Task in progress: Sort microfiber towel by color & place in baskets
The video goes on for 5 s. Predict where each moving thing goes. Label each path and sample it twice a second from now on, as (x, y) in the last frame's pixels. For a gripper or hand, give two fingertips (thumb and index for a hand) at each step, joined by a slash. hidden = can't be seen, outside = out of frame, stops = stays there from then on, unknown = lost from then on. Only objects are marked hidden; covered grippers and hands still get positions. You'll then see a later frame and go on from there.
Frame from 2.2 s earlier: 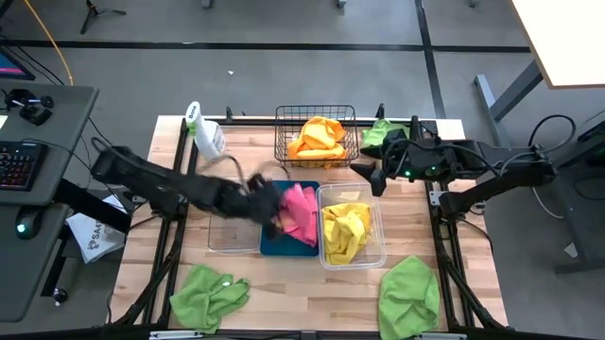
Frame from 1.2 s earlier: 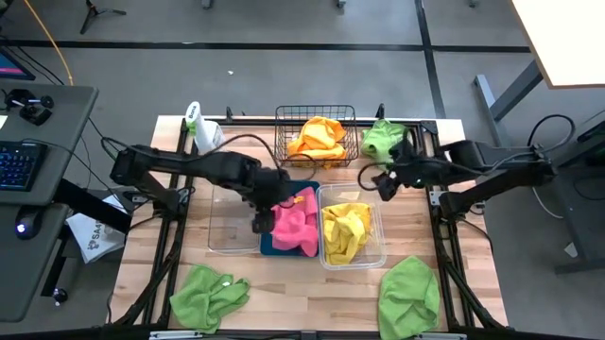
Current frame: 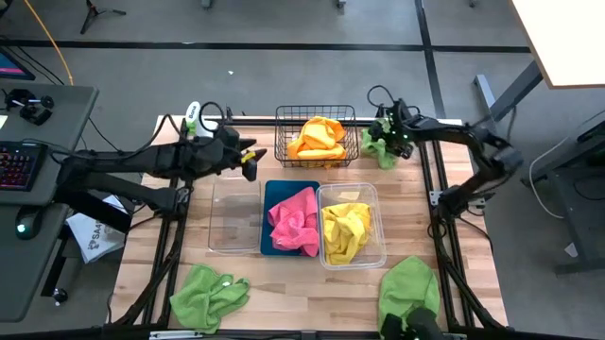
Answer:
green towel: (382, 144) (380, 142) (320, 114) (241, 179) (233, 213) (237, 224) stops
robot's left gripper: (257, 142)/(266, 150) (244, 113)/(253, 125) (214, 110)/(221, 125) (214, 116)/(218, 132) (216, 123)/(218, 137) (237, 128)/(239, 141) (247, 150)/(246, 163) (237, 263)/(234, 279) (211, 306)/(209, 323) (209, 295)/(210, 311) (210, 302)/(211, 310)
robot's right gripper: (371, 141)/(383, 150) (375, 138)/(376, 138) (324, 117)/(324, 117) (238, 180)/(238, 180) (232, 213)/(233, 212) (229, 217)/(233, 206) (265, 219)/(266, 202) (331, 217)/(335, 202) (340, 213)/(346, 200) (339, 206)/(344, 191) (339, 204)/(345, 190)

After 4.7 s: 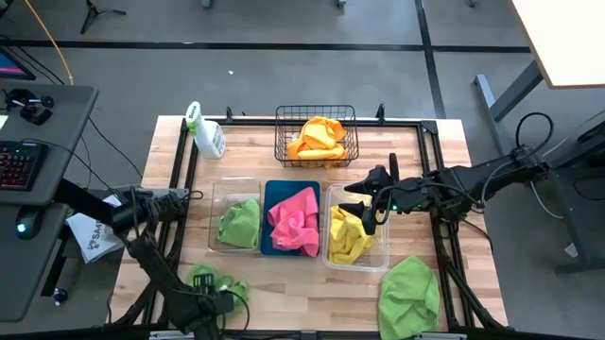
green towel: (213, 296) (220, 293) (242, 201) (243, 211) (244, 216) stops
green towel: (408, 298) (408, 298) (408, 298) (408, 298) (408, 298) (408, 298) (408, 298) (408, 298) (408, 298) (406, 302) (383, 294)
robot's left gripper: (208, 299)/(209, 315) (210, 298)/(211, 299) (228, 194)/(228, 194) (231, 223)/(231, 223) (237, 219)/(238, 222) (232, 203)/(234, 218) (261, 200)/(260, 216) (264, 192)/(262, 208) (264, 190)/(262, 206) (264, 185)/(261, 201) (251, 174)/(246, 193)
robot's right gripper: (339, 205)/(344, 190) (339, 204)/(345, 190) (339, 202)/(345, 188) (338, 194)/(346, 181) (338, 193)/(346, 180) (337, 194)/(344, 181) (364, 284)/(367, 272) (406, 294)/(420, 283) (400, 302)/(412, 291) (401, 303)/(407, 296) (389, 293)/(389, 293)

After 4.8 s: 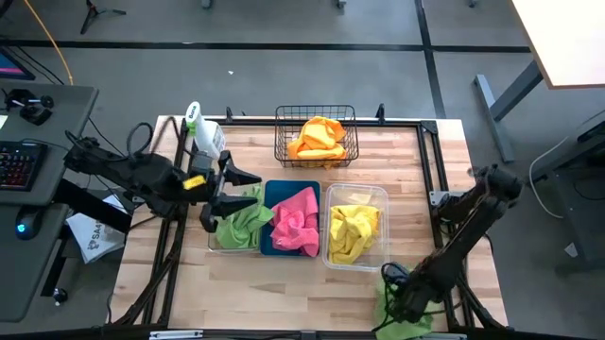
green towel: (403, 306) (353, 277) (301, 242) (258, 216) (238, 217) (227, 219) (227, 218) (228, 217) (232, 218) (236, 218) (238, 219)
robot's left gripper: (262, 182)/(258, 200) (244, 163)/(240, 182) (245, 162)/(241, 181) (245, 160)/(241, 179) (243, 158)/(239, 176) (242, 158)/(239, 176) (243, 159)/(239, 177) (238, 159)/(234, 176) (253, 186)/(254, 201) (230, 223)/(232, 239) (231, 210)/(231, 211)
robot's right gripper: (401, 301)/(401, 300) (360, 278)/(360, 278) (313, 239)/(313, 239) (274, 211)/(274, 211) (240, 214)/(240, 214) (224, 212)/(224, 211) (225, 216)/(229, 206) (242, 218)/(245, 203) (305, 185)/(308, 168) (349, 194)/(355, 182) (355, 218)/(362, 208)

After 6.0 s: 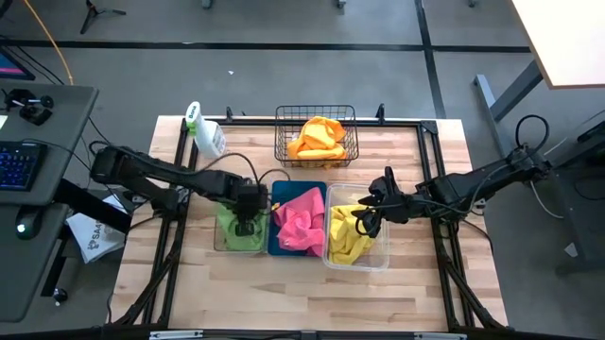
robot's left gripper: (254, 215)/(254, 215) (236, 205)/(236, 205) (226, 208)/(226, 208) (246, 221)/(246, 221) (246, 207)/(246, 216) (224, 209)/(224, 221) (237, 214)/(236, 227) (239, 219)/(239, 230) (238, 209)/(238, 221) (235, 174)/(236, 184) (233, 177)/(233, 177)
robot's right gripper: (351, 213)/(358, 203) (351, 210)/(358, 200) (351, 207)/(358, 197) (351, 206)/(358, 196) (351, 204)/(358, 194) (351, 204)/(358, 194) (350, 202)/(358, 193) (349, 202)/(357, 193) (348, 202)/(355, 192) (355, 182)/(363, 174) (352, 174)/(359, 169)

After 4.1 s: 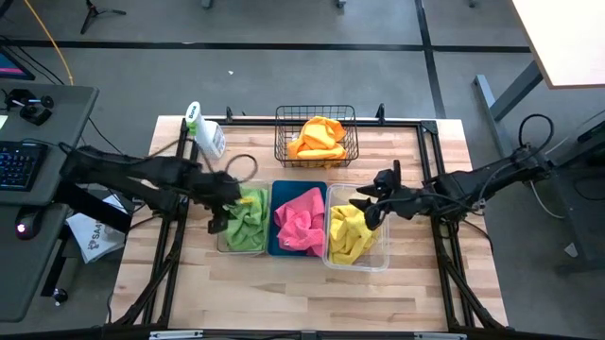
robot's left gripper: (236, 206)/(236, 218) (234, 171)/(235, 178) (232, 177)/(232, 178) (234, 180)/(234, 180) stops
robot's right gripper: (349, 201)/(356, 191) (355, 178)/(363, 171) (352, 176)/(358, 172) (375, 195)/(375, 194) (396, 195)/(396, 195) (386, 192)/(386, 192) (382, 188)/(382, 188) stops

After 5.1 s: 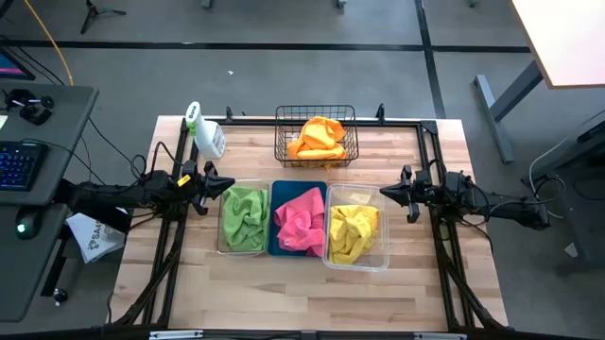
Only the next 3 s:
human hand: outside outside outside (2, 249)/(24, 228) (2, 225)/(24, 209) (4, 225)/(19, 205) (3, 225)/(18, 205)

